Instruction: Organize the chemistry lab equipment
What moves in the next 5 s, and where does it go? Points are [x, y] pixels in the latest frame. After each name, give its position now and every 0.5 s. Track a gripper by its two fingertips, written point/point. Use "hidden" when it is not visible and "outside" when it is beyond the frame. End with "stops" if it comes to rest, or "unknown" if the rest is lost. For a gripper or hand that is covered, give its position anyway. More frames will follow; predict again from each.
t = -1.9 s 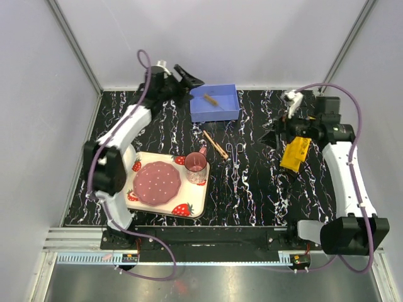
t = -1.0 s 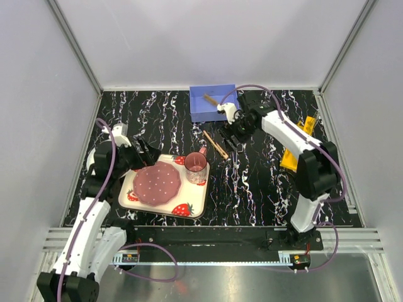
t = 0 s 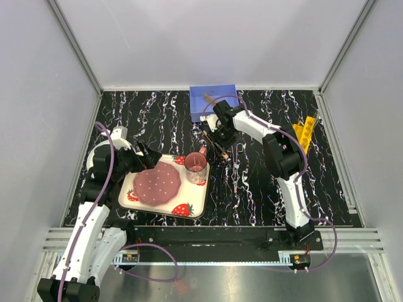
wooden test tube clamp: [215, 145] [214, 139] [211, 112] [212, 108] stops
robot's left gripper: [142, 157]/[160, 154] [143, 159]/[161, 155] [144, 159]/[161, 156] [145, 160]/[162, 157] [148, 161]/[164, 157] [153, 158]/[167, 154] [158, 155]/[170, 152] [184, 160]/[198, 163] [212, 167]/[231, 175] [224, 170]/[244, 177] [232, 170]/[250, 176]
robot's right gripper: [220, 155]/[224, 151] [221, 151]/[222, 150] [221, 122]/[222, 120] [221, 101]/[222, 100] [224, 102]/[225, 100] [224, 105]/[226, 101] [223, 110]/[227, 103] [225, 122]/[234, 112] [260, 142]/[271, 133] [269, 146]/[281, 138] [271, 145]/[282, 138]

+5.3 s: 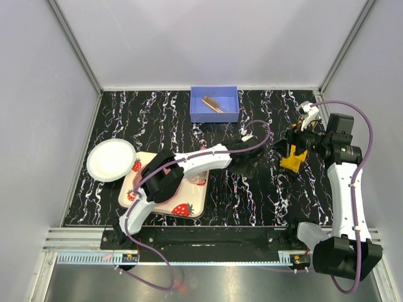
metal crucible tongs: [235, 165] [235, 165] [235, 165] [232, 166] [229, 165] [229, 158] [229, 151] [229, 148] [230, 150] [230, 152] [230, 154]
robot's left gripper: [230, 169]/[246, 175] [231, 168]/[241, 171] [231, 168]/[239, 171] [227, 171]/[232, 172] [221, 173]/[224, 175] [226, 162]/[230, 163] [226, 156]/[229, 157] [226, 156]/[230, 157] [211, 157]/[226, 159] [227, 161]/[233, 164] [232, 168]/[232, 168]
robot's right gripper: [271, 146]/[282, 139] [271, 145]/[282, 139] [271, 145]/[282, 139] [271, 145]/[282, 139] [270, 146]/[281, 139] [266, 144]/[275, 139] [245, 137]/[253, 140] [237, 130]/[237, 130] [236, 131]/[236, 131] stops

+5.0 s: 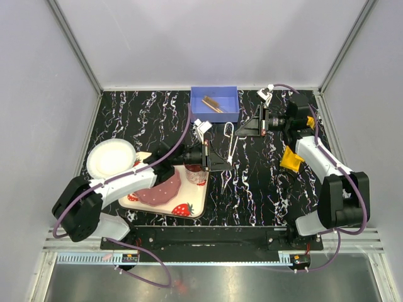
metal crucible tongs: [230, 154] [215, 130] [210, 115] [212, 106] [215, 97] [217, 114] [217, 132] [217, 132] [218, 130] [219, 109] [219, 95]
robot's left gripper: [232, 167]/[232, 167] [215, 148]/[215, 148] [205, 121]/[205, 121] [207, 103]/[207, 103] [215, 104]/[215, 104] [211, 129]/[211, 129] [209, 141]/[209, 141] [204, 136]/[206, 142] [158, 117]/[177, 132] [145, 146]/[166, 154] [146, 147]/[167, 154]
robot's right gripper: [235, 134]/[235, 134] [241, 130]/[250, 125] [258, 140]/[271, 135] [260, 141]/[272, 136] [265, 130]/[274, 114] [243, 121]/[244, 96] [233, 130]/[232, 113] [224, 124]/[224, 124] [230, 126]/[230, 126] [230, 96]/[230, 96] [224, 95]/[224, 95]

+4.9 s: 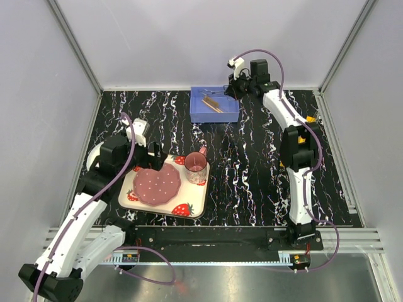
metal crucible tongs: [219, 93] [219, 102] [219, 106] stops
black wire ring stand: [286, 176] [286, 176] [286, 176] [286, 176] [286, 176] [286, 176] [286, 176] [272, 174] [256, 171] [252, 173] [248, 173]
robot's left gripper: [146, 147]/[166, 154] [149, 148]/[169, 154] [155, 145]/[173, 148] [171, 155]/[183, 162] [174, 156]/[186, 164] [175, 157]/[186, 164] [177, 155]/[188, 162] [210, 167]/[222, 179] [237, 164]/[249, 173] [253, 172]/[253, 172] [235, 171]/[235, 171]
robot's right gripper: [225, 93]/[225, 93] [222, 100]/[225, 97] [235, 100]/[247, 86] [261, 153]/[275, 139] [269, 171]/[284, 160] [272, 164]/[278, 160] [272, 164]/[272, 164] [258, 163]/[258, 163] [252, 160]/[252, 160] [251, 161]/[251, 161] [249, 161]/[253, 153]

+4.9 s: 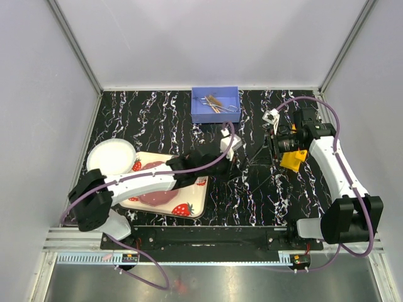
black wire ring stand: [251, 174] [239, 169] [235, 165] [238, 161] [240, 157] [232, 113] [224, 100] [223, 103] stops
robot's left gripper: [242, 173]/[242, 173] [229, 166]/[229, 166] [227, 165]/[227, 165] [228, 164]/[228, 164] [216, 154]/[230, 163] [168, 147]/[188, 152] [161, 155]/[182, 158] [158, 156]/[179, 158] [154, 151]/[175, 154] [152, 151]/[173, 154] [142, 134]/[164, 134]
robot's right gripper: [249, 163]/[252, 158] [250, 157]/[257, 150] [243, 148]/[247, 147] [238, 149]/[239, 149] [239, 142]/[239, 142] [243, 87]/[243, 87] [234, 82]/[234, 82] [228, 88]/[237, 86] [250, 79]/[270, 65] [299, 97]/[323, 102] [309, 93]/[335, 100]

